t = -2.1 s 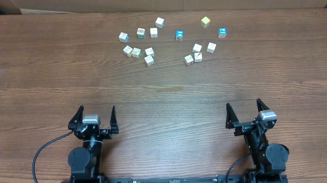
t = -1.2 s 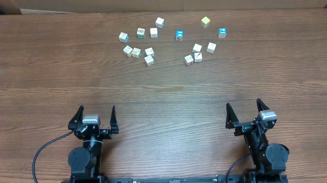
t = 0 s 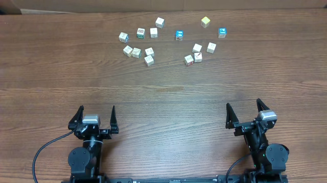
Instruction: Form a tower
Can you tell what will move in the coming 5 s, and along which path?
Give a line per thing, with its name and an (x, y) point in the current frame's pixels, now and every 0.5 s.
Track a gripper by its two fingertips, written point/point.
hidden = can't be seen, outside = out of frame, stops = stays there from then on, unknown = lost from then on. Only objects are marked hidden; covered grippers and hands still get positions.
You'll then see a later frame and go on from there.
robot's left gripper: (84, 108)/(112, 107) (84, 108)/(112, 107) (90, 109)/(117, 111) (70, 79)/(104, 79) (78, 28)/(109, 24) (114, 28)/(115, 28) (128, 40)/(136, 39) (146, 54)/(157, 54) (144, 49)/(156, 48) stops

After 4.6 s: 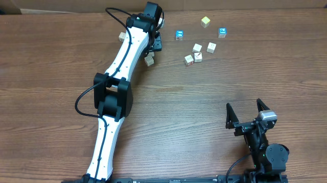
white letter block: (149, 52) (149, 52) (149, 52) (148, 54) (146, 57) (149, 66) (161, 98) hidden hidden hidden hidden
robot's left gripper: (144, 50)/(155, 48) (145, 50)/(155, 49) (146, 54)/(153, 52) (147, 44)/(152, 43) (147, 57)/(153, 58) (154, 61)/(161, 62) (163, 99)/(169, 100) (165, 103)/(170, 103) (163, 101)/(167, 101) stops

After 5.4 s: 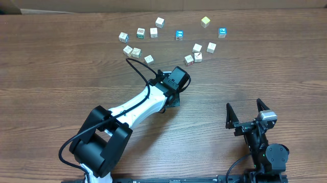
robot's left gripper: (162, 99)/(168, 99) (155, 95)/(161, 95) (146, 92)/(152, 92) (146, 94)/(151, 94) (140, 93)/(149, 93) (140, 93)/(148, 93) (138, 80)/(152, 79) (139, 39)/(154, 37) (142, 58)/(155, 56) (144, 63)/(155, 60) (144, 62)/(154, 60)

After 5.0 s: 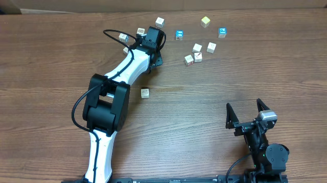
white letter block: hidden (148, 60) (142, 55) hidden hidden hidden hidden hidden hidden hidden hidden
robot's left gripper: (144, 62)/(154, 60) (147, 57)/(151, 56) (138, 52)/(143, 52) (126, 66)/(132, 65) (141, 89)/(147, 88) (144, 90)/(149, 89) (143, 89)/(147, 88) (142, 90)/(147, 90) (142, 91)/(147, 90) (141, 88)/(145, 88) (140, 89)/(146, 89)

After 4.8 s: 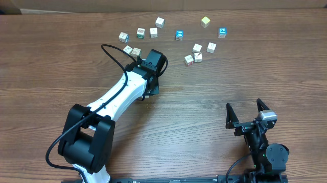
robot's left gripper: (140, 89)/(145, 89) (139, 89)/(147, 89) (134, 90)/(151, 89) (140, 95)/(148, 95) (139, 95)/(150, 95) (138, 93)/(145, 93) (141, 95)/(146, 95) (140, 98)/(147, 98) (137, 98)/(151, 98) (138, 70)/(156, 69) (141, 57)/(141, 57)

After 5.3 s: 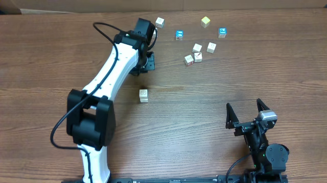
robot's left gripper: (143, 71)/(143, 71) (146, 84)/(146, 84) (145, 85)/(146, 85) (145, 87)/(145, 87) (144, 87)/(145, 87) (145, 86)/(145, 86) (146, 87)/(146, 87) (147, 87)/(147, 87) (140, 85)/(153, 84) (135, 87)/(150, 86) (111, 78)/(127, 73)

